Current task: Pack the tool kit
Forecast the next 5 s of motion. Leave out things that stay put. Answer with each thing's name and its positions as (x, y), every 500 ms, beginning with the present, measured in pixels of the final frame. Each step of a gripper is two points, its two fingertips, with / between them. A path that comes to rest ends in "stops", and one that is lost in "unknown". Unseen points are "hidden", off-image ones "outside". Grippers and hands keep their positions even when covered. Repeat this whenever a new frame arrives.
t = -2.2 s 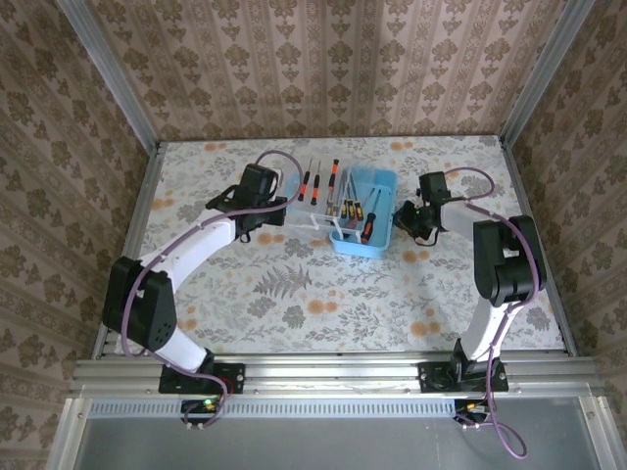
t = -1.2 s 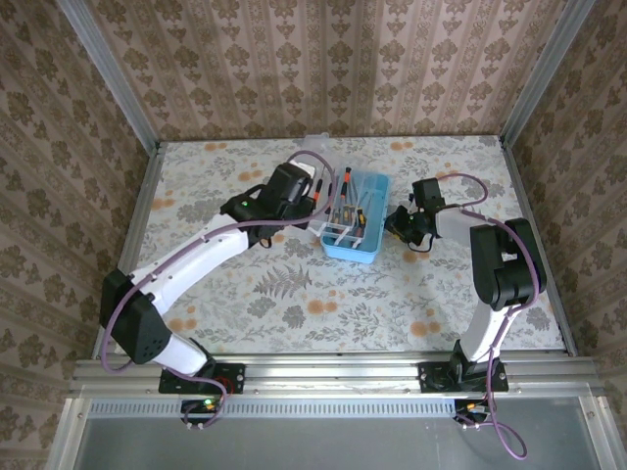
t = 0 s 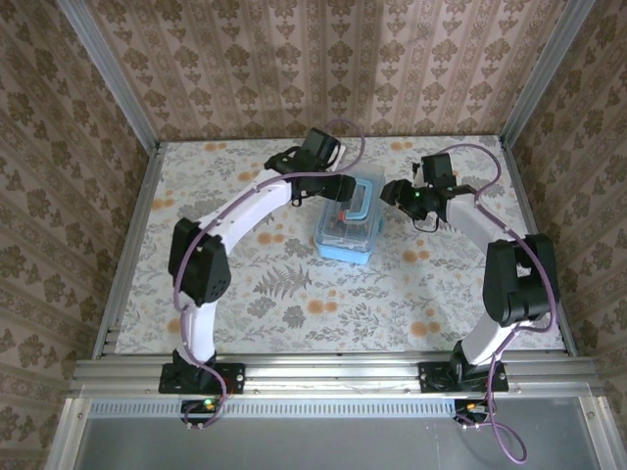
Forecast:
blue toolbox with clear lid: (350, 214) (349, 215) (326, 233) (326, 234) (326, 235) (325, 236) stops
robot's left gripper: (323, 182)/(348, 190) (325, 189)/(349, 197) (299, 215)/(323, 220) (288, 206)/(319, 213) (295, 219)/(325, 227) (301, 220)/(325, 225) (297, 220)/(320, 223) (295, 220)/(317, 222) stops
robot's right gripper: (383, 196)/(397, 206) (375, 188)/(385, 194) (351, 206)/(360, 210) (365, 205)/(382, 213) (367, 232)/(385, 241) (362, 232)/(380, 242) (356, 231)/(371, 245) (355, 225)/(364, 243) (356, 220)/(361, 239) stops

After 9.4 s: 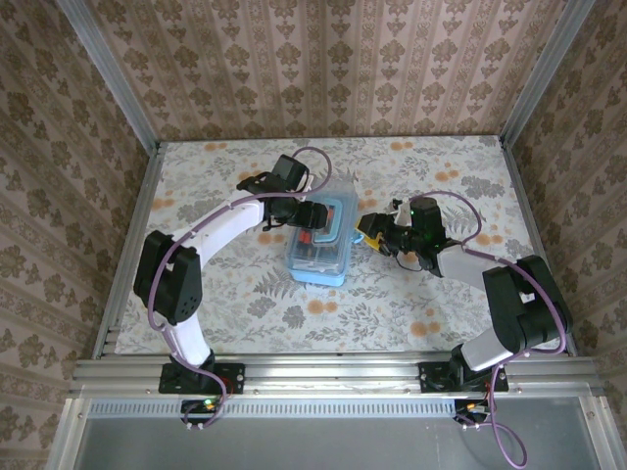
robot's right gripper: (355, 226)/(363, 236) (355, 225)/(362, 234) (354, 225)/(358, 231) (353, 224)/(356, 229) (354, 230)/(359, 236) (354, 230)/(360, 236) (350, 222)/(353, 227) (353, 217)/(357, 222) (382, 213)/(384, 217) (358, 235)/(361, 239) (357, 231)/(361, 237)

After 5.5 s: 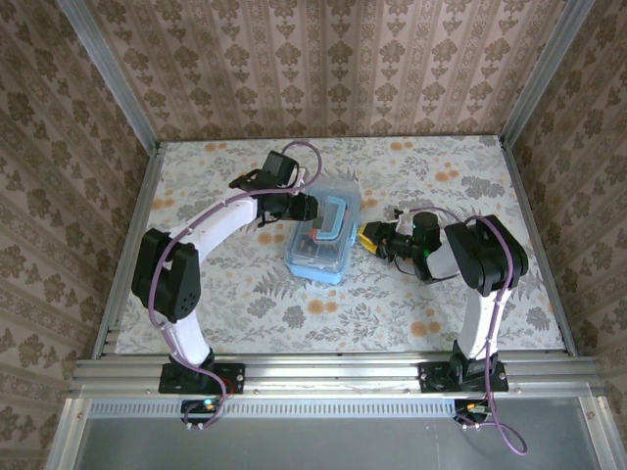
robot's left gripper: (300, 213)/(314, 214) (302, 212)/(314, 213) (303, 212)/(314, 212) (303, 211)/(314, 211) (302, 211)/(315, 211) (304, 214)/(330, 219) (305, 217)/(327, 220) (302, 216)/(322, 217) stops

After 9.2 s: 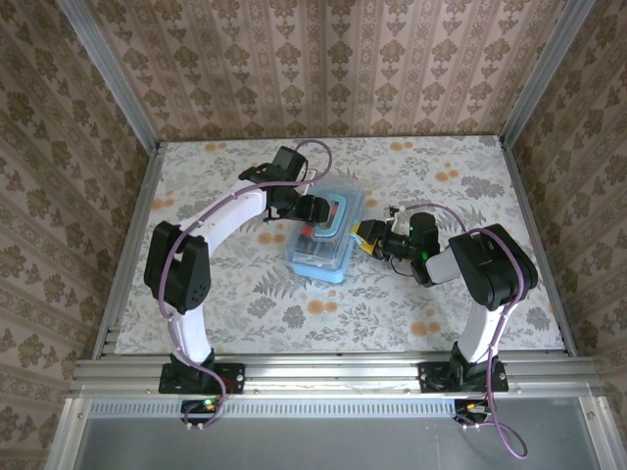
robot's right gripper: (352, 229)/(356, 238) (354, 226)/(359, 237) (357, 226)/(362, 237) (368, 224)/(372, 235) (375, 240)/(381, 249) (361, 230)/(367, 237) (358, 229)/(365, 237) (359, 227)/(361, 231) (359, 227)/(359, 227) (359, 227)/(359, 227) (360, 235)/(360, 235)

